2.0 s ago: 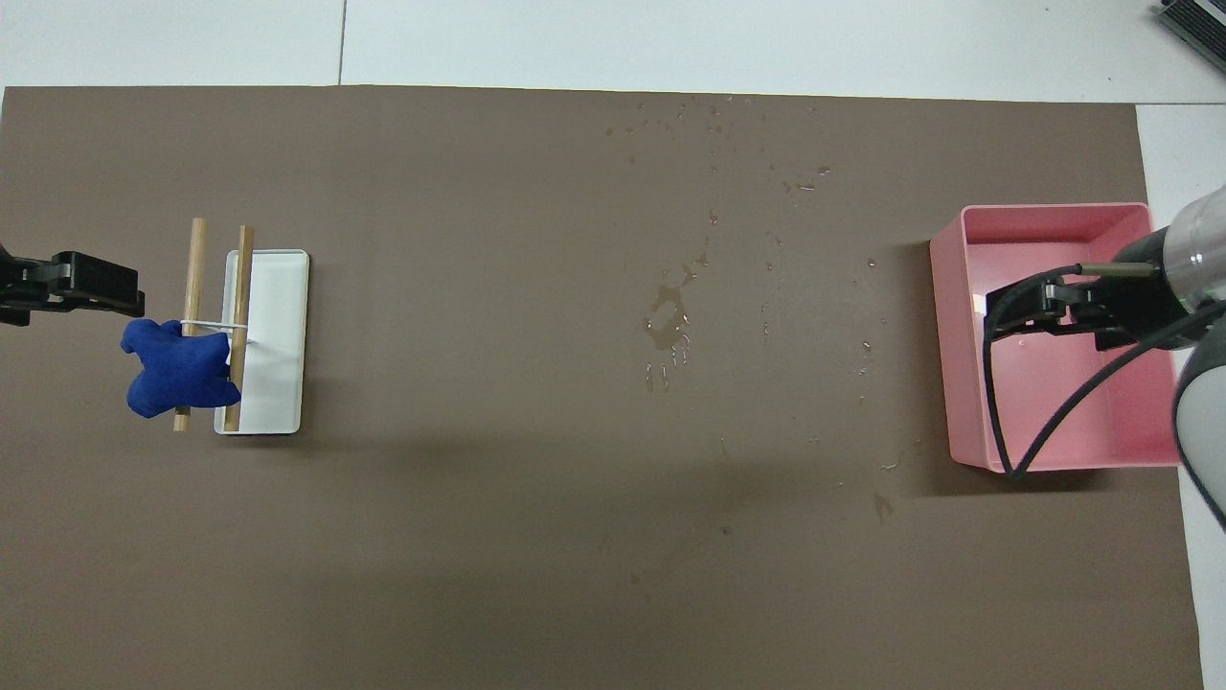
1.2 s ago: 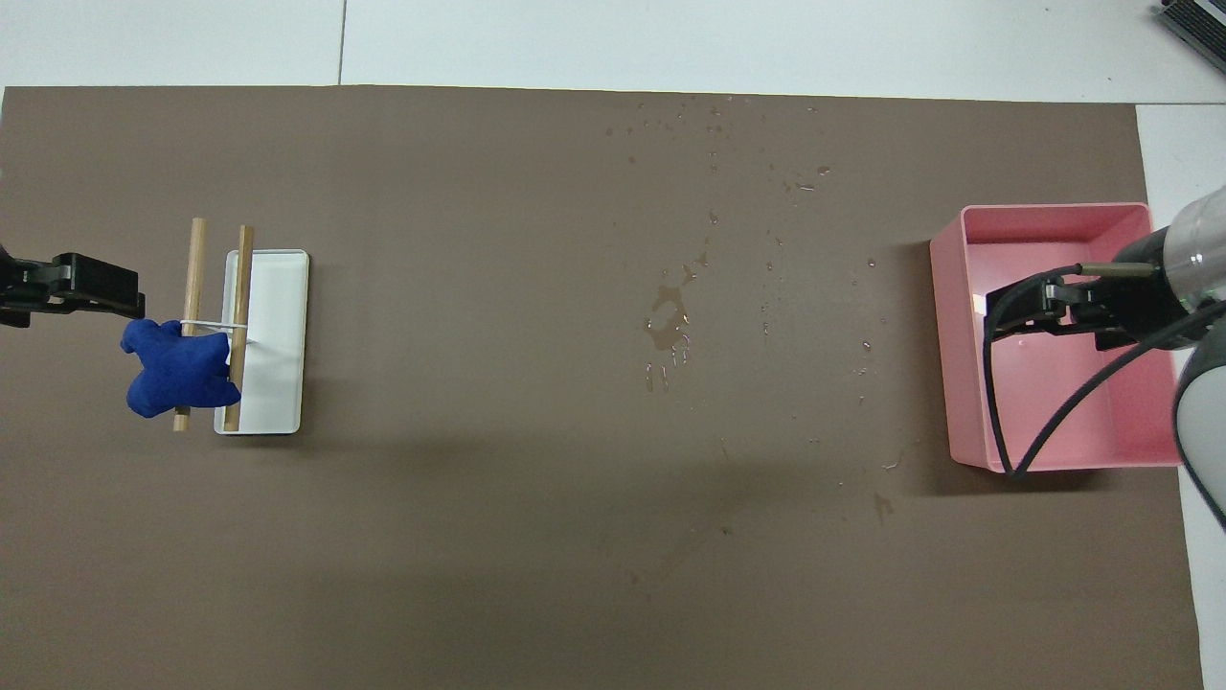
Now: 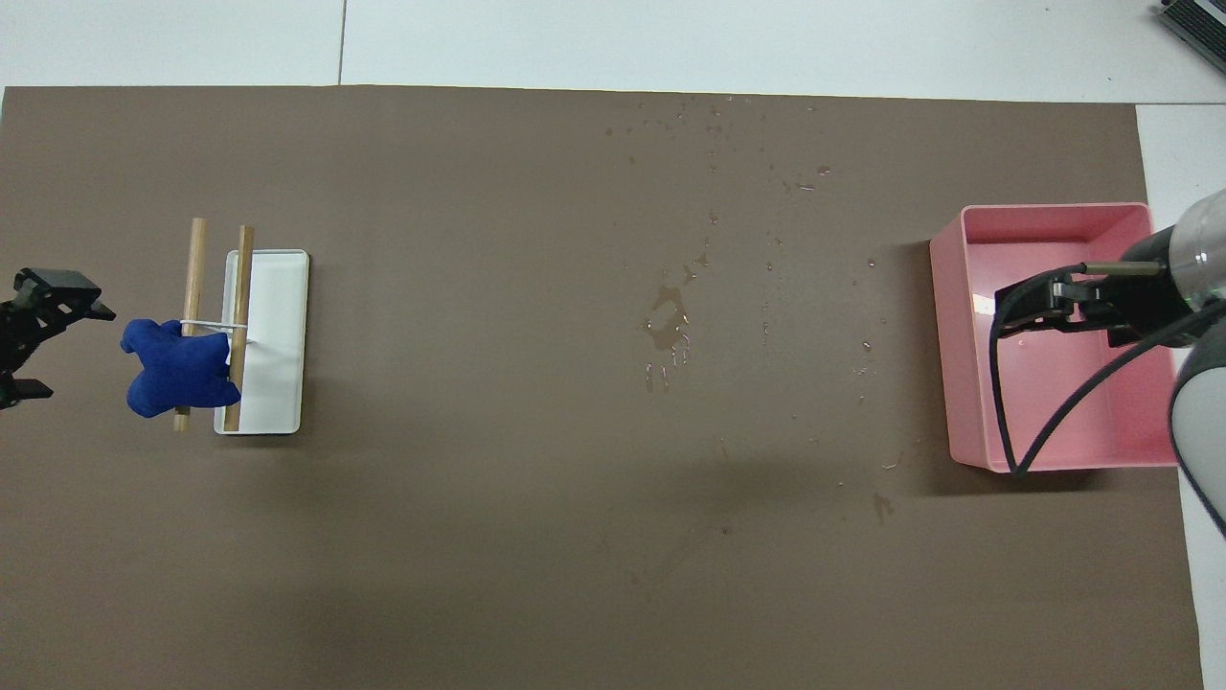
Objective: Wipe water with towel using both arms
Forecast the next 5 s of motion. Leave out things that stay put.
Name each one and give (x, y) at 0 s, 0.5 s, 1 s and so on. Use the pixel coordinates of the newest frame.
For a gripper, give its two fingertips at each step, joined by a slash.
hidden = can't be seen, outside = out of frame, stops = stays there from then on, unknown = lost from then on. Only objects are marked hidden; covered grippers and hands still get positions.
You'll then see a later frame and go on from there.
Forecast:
blue towel: (178, 368) (178, 368) (184, 368) (189, 369) (216, 357) (350, 334) (513, 337) (606, 345) (650, 354) (659, 360) (753, 269)
left gripper: (115, 314)/(52, 393) (133, 301)/(109, 389) (175, 313)/(156, 399) (187, 325)/(170, 395) (214, 331)/(201, 380) (335, 317)/(326, 360) (499, 328)/(495, 365) (596, 345)/(598, 377) (646, 354)/(651, 385) (640, 345)/(657, 402) (542, 273)/(580, 384)
right gripper: (994, 307)/(994, 326) (992, 307)/(992, 326) (992, 307)/(992, 326) (993, 308)/(993, 327) (965, 300)/(977, 324) (833, 293)/(915, 356) (711, 281)/(777, 371) (651, 288)/(699, 377) (638, 312)/(677, 385) (651, 330)/(672, 370) (759, 241)/(778, 277)

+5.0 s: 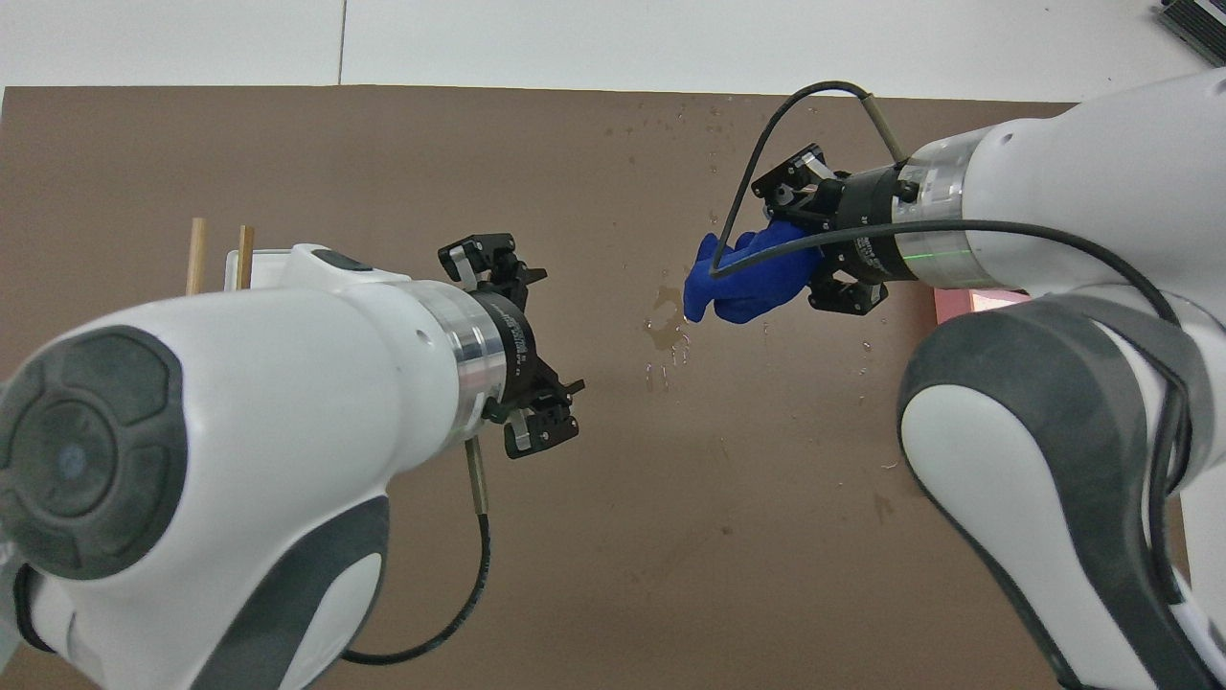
blue towel: (753, 272) (759, 183) (753, 138) (741, 135) (721, 158) (701, 200) (673, 279) (647, 356) (653, 440) (717, 435) (868, 372)
left gripper: (546, 274)/(584, 385) (402, 245)/(413, 361) (295, 256)/(268, 364) (234, 270)/(199, 341) (201, 277)/(198, 291) (237, 275)/(231, 291) (249, 304)/(243, 323) (240, 309)/(235, 326) (154, 311)/(152, 326) (142, 317)/(140, 332) (112, 322)/(110, 337)
right gripper: (759, 243)/(778, 280) (768, 162)/(779, 188) (760, 121)/(770, 146) (745, 120)/(754, 143) (725, 145)/(730, 168) (705, 186)/(707, 210) (677, 266)/(676, 290) (653, 342)/(649, 365) (655, 422)/(656, 445) (717, 411)/(727, 434) (869, 346)/(880, 371)

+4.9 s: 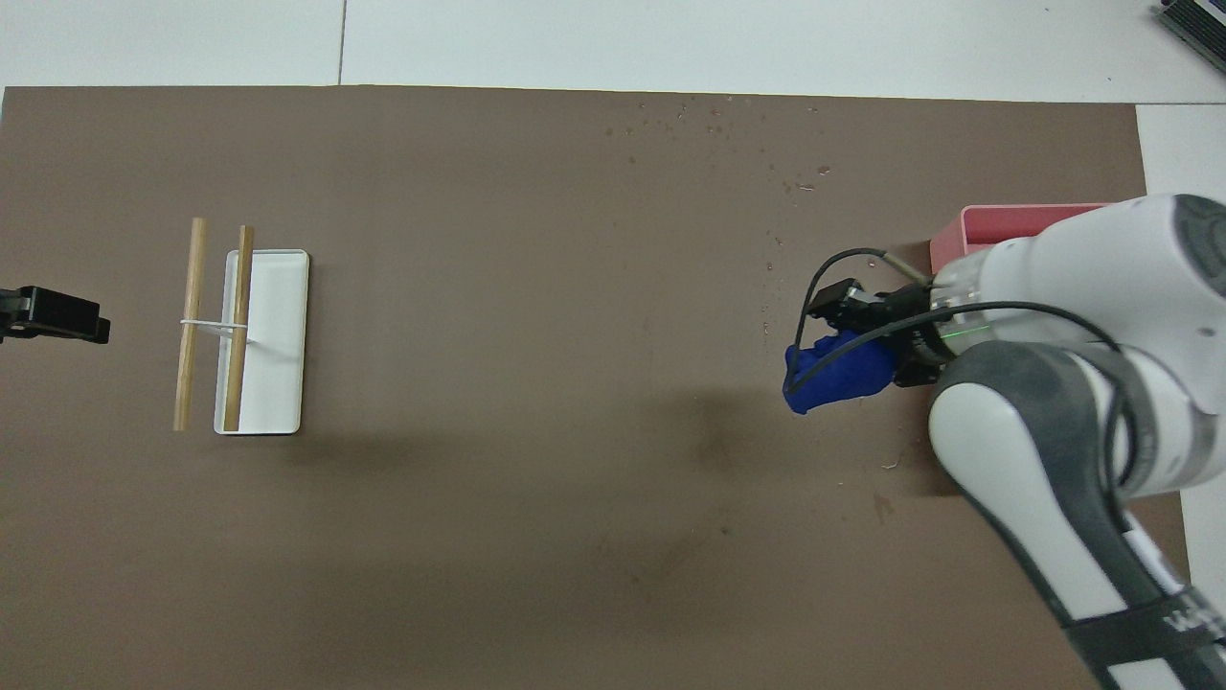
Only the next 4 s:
blue towel: (839, 372) (1015, 375) (1068, 389) (1049, 392) stops
left gripper: (109, 322)/(107, 337) (123, 319)/(121, 335) (128, 318)/(126, 333) (131, 315)/(129, 330) (137, 314)/(136, 329) (142, 314)/(140, 330) (168, 317)/(166, 333) (193, 320)/(189, 337) (186, 320)/(182, 337)
right gripper: (841, 345)/(852, 370) (1008, 352)/(1020, 374) (1059, 367)/(1070, 387) (1042, 346)/(1055, 365) (1033, 311)/(1042, 327) (1011, 296)/(1014, 311) (997, 306)/(999, 323) (997, 322)/(999, 339) (996, 326)/(998, 343)

